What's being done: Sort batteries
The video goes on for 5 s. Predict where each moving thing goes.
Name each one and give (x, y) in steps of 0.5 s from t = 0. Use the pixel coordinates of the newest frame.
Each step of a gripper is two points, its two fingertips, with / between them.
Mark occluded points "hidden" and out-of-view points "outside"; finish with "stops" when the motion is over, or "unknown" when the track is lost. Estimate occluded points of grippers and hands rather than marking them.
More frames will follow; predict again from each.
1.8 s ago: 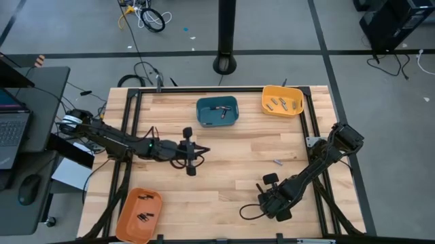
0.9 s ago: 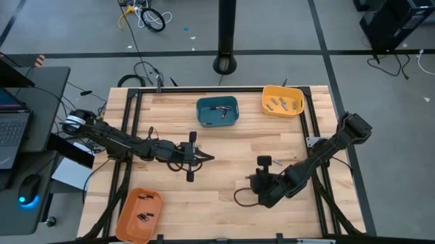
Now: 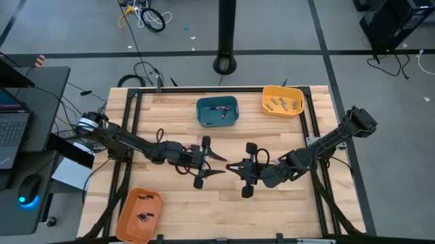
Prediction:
robot's left gripper: (227, 161)/(225, 171) (231, 166)/(229, 176) (230, 170)/(230, 173) (229, 169)/(228, 171) (211, 175)/(211, 177) (164, 204)/(164, 206) (143, 209)/(143, 211) (146, 204)/(146, 206) (149, 192)/(149, 194) (152, 201)/(152, 203) (151, 199)/(151, 202)
robot's right gripper: (227, 167)/(228, 165) (227, 167)/(228, 165) (227, 168)/(228, 167) (228, 169)/(229, 161) (243, 157)/(243, 155) stops

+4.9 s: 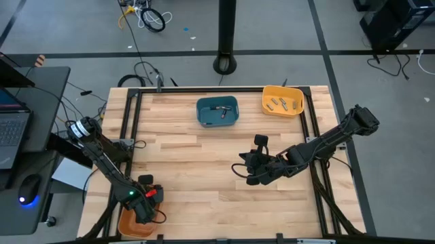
robot's left gripper: (151, 199)/(151, 202) (152, 201)/(152, 206) (161, 195)/(161, 199) (174, 187)/(174, 187) (180, 178)/(180, 179) (181, 177)/(181, 177) (181, 177)/(181, 177) (182, 176)/(182, 176) (183, 173)/(183, 173) (191, 156)/(191, 156) (193, 148)/(193, 148)
robot's right gripper: (240, 155)/(240, 154) (241, 154)/(241, 153) (251, 159)/(252, 156) (275, 164)/(277, 159) (280, 166)/(282, 161) (277, 164)/(280, 158) (278, 163)/(280, 159) (278, 162)/(279, 160) (272, 160)/(272, 158) (273, 126)/(274, 125) (281, 105)/(283, 105)

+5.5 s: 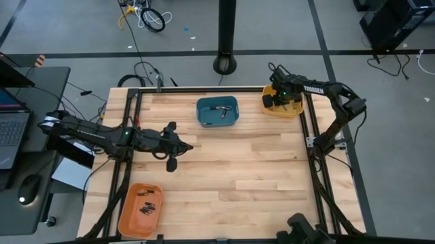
robot's left gripper: (193, 148)/(193, 148) (195, 145)/(195, 145) (202, 145)/(202, 145) (203, 141)/(203, 141) (195, 140)/(195, 140) (180, 138)/(180, 138) (172, 138)/(172, 138) (170, 135)/(170, 135) (170, 134)/(170, 134) stops
robot's right gripper: (276, 105)/(277, 105) (275, 105)/(279, 104) (270, 98)/(271, 97) (260, 118)/(260, 118) (261, 130)/(261, 130) (263, 138)/(264, 138) (268, 143)/(268, 143) (271, 144)/(271, 144) (271, 130)/(271, 130) stops

